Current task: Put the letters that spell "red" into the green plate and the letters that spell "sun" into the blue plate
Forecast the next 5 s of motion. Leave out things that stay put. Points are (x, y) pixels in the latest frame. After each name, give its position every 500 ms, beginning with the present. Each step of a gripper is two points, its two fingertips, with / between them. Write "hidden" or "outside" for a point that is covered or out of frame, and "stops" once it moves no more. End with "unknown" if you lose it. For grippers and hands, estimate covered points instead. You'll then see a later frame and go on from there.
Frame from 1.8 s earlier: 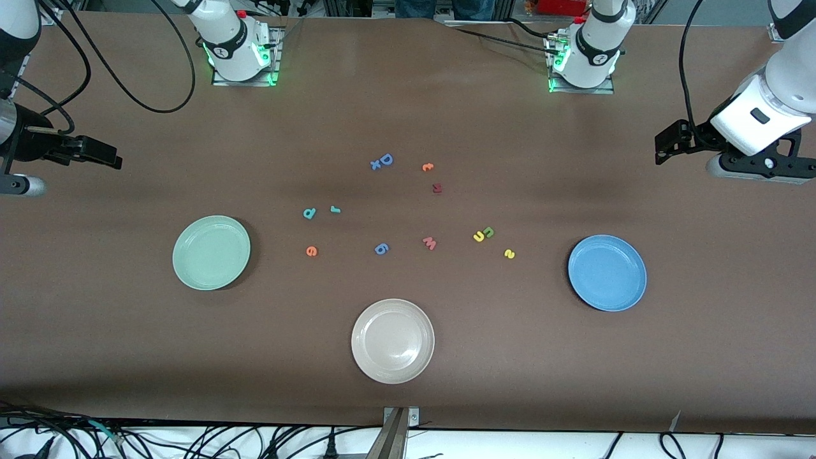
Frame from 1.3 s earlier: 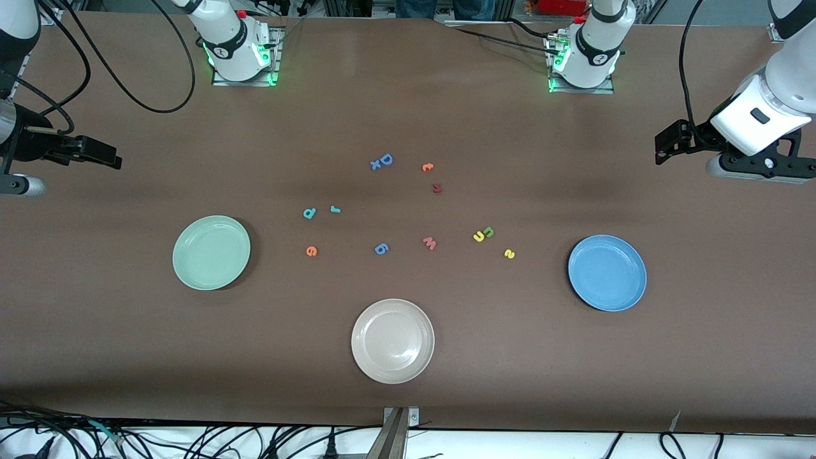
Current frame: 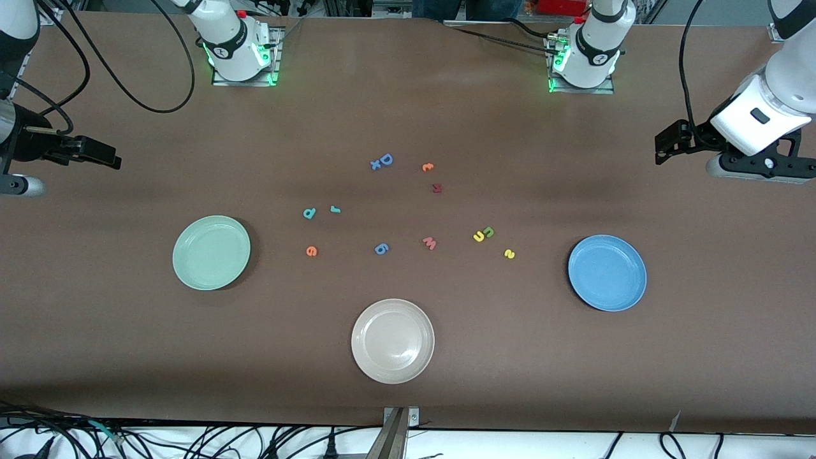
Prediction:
robot's left gripper: (658, 160)/(709, 164) (658, 160)/(709, 164) (658, 160)/(709, 164) (658, 160)/(709, 164) (658, 160)/(709, 164) (658, 160)/(709, 164) (658, 160)/(709, 165) (658, 160)/(708, 165) (657, 160)/(708, 165) (646, 175)/(694, 180) (622, 188)/(667, 194)

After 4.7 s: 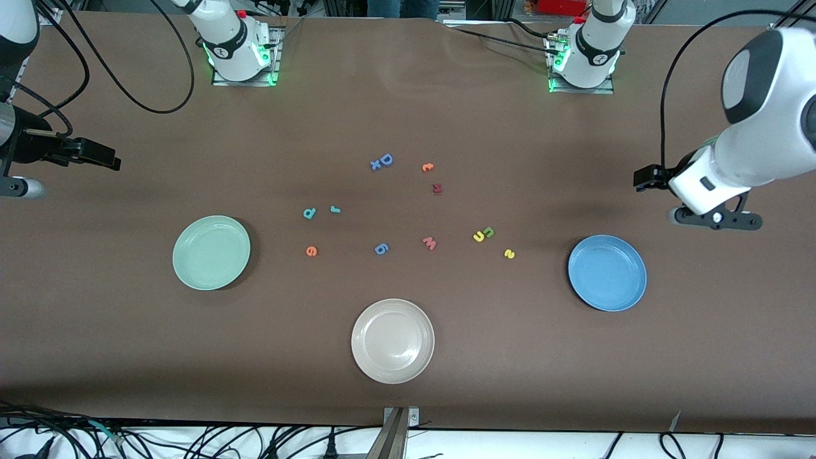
yellow letter s: (509, 254) (509, 254) (509, 254) hidden hidden hidden hidden hidden hidden (595, 265) (582, 266)
robot's left gripper: (640, 185)/(687, 190) (603, 195)/(645, 202) (534, 239)/(572, 242) (495, 246)/(529, 254) (497, 252)/(528, 262) (497, 246)/(527, 257) (502, 249)/(518, 254) (504, 250)/(515, 253) (524, 248)/(536, 252) (599, 259)/(611, 264) (586, 257)/(616, 270)
robot's right gripper: (71, 162)/(118, 165) (71, 162)/(118, 166) (72, 162)/(118, 166) (75, 165)/(121, 168) (91, 181)/(136, 185) (152, 208)/(193, 218) (209, 218)/(243, 235) (250, 210)/(277, 230) (275, 212)/(301, 232) (283, 214)/(309, 233) (289, 214)/(314, 233)

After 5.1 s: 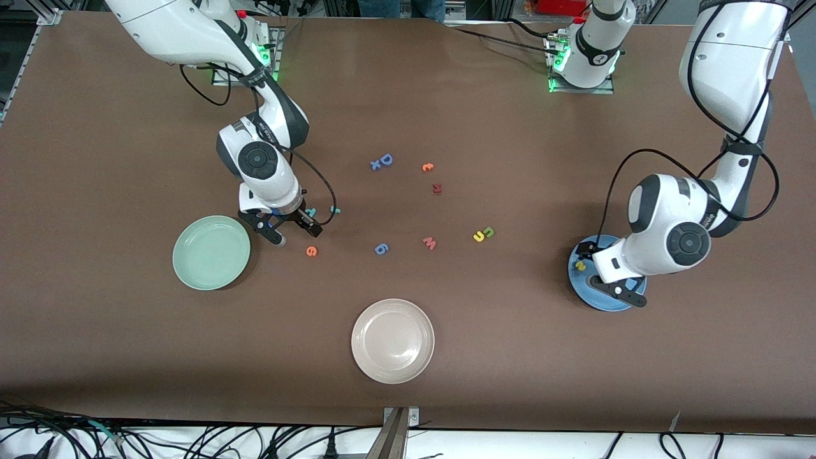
teal letter d: (309, 213) hidden hidden hidden hidden hidden hidden hidden (231, 251) stops
robot's left gripper: (582, 256)/(614, 270) (521, 239)/(554, 252) (482, 219)/(509, 238) (483, 215)/(506, 236) (480, 217)/(502, 236) (478, 220)/(495, 236) (486, 226)/(492, 232) (530, 233)/(537, 240) (607, 264)/(614, 271) (610, 265)/(627, 285) (571, 250)/(597, 275)
robot's right gripper: (289, 213)/(313, 232) (289, 209)/(313, 228) (295, 206)/(318, 224) (300, 207)/(318, 221) (306, 213)/(313, 218) (290, 215)/(297, 220) (244, 216)/(253, 221) (206, 230)/(215, 233) (198, 235)/(220, 243) (224, 231)/(250, 246) (260, 250)/(285, 268)

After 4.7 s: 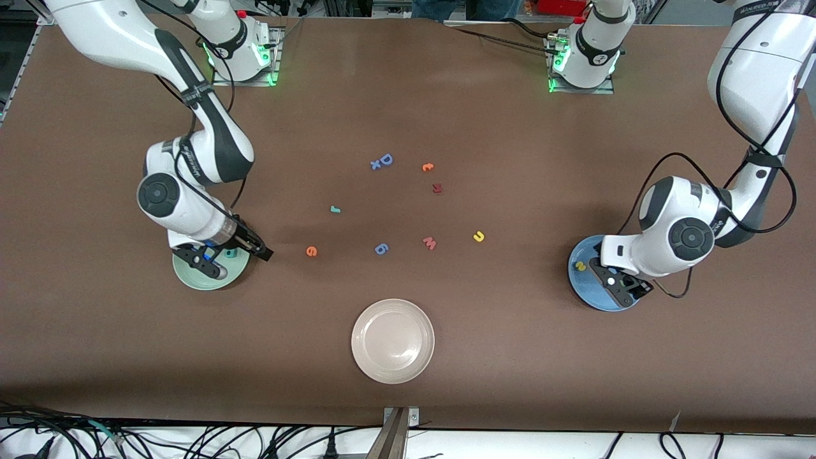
orange letter e: (311, 251) (311, 251) (311, 251) (311, 251) (311, 251) hidden hidden hidden hidden (221, 246) (220, 246)
robot's left gripper: (599, 259)/(621, 286) (537, 242)/(568, 261) (466, 221)/(501, 225) (458, 232)/(489, 225) (465, 239)/(488, 227) (465, 240)/(478, 231) (470, 237)/(478, 232) (516, 240)/(524, 236) (580, 254)/(590, 253) (595, 259)/(606, 258) (584, 262)/(619, 262)
robot's right gripper: (243, 239)/(268, 255) (279, 254)/(303, 272) (299, 252)/(322, 269) (301, 252)/(324, 269) (303, 250)/(324, 265) (306, 246)/(320, 256) (308, 247)/(316, 253) (281, 247)/(289, 253) (219, 241)/(229, 245) (202, 236)/(219, 242) (206, 232)/(236, 246)

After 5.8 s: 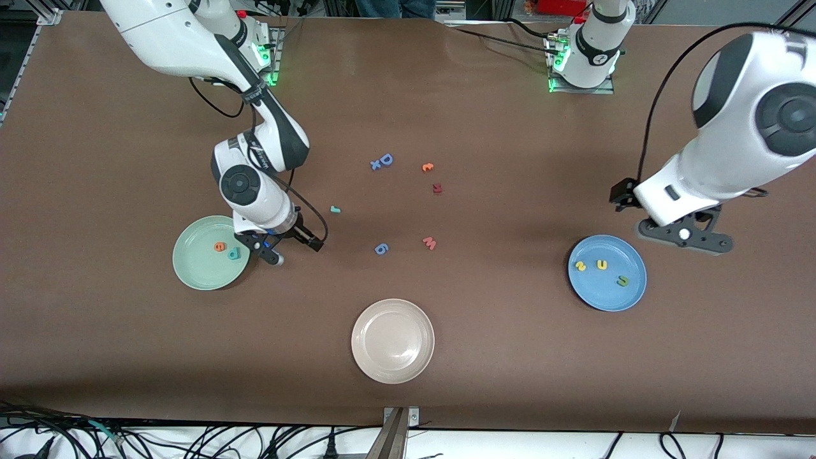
robot's left gripper: (617, 207)/(666, 217) (676, 189)/(722, 217) (688, 185)/(726, 220) (667, 186)/(712, 212) (661, 190)/(712, 199) (667, 177)/(717, 180) (659, 169)/(708, 170) stops
robot's right gripper: (290, 227)/(315, 245) (317, 215)/(342, 233) (323, 205)/(348, 222) (329, 208)/(345, 218) (333, 211)/(341, 216) (318, 213)/(326, 219) (254, 221)/(264, 225) (203, 226)/(214, 229) (191, 222)/(222, 231) (198, 221)/(230, 232) (198, 225)/(231, 235)

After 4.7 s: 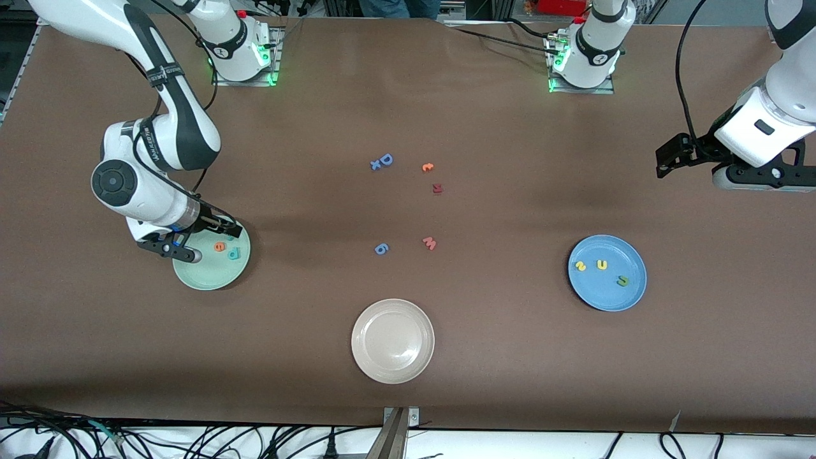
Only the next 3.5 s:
robot's right gripper: (203, 223)/(236, 233) (181, 217)/(217, 228) (121, 197)/(162, 207) (96, 166)/(141, 176) (82, 150)/(128, 160) (80, 146)/(124, 157) (83, 148)/(128, 157) (79, 155)/(127, 161)

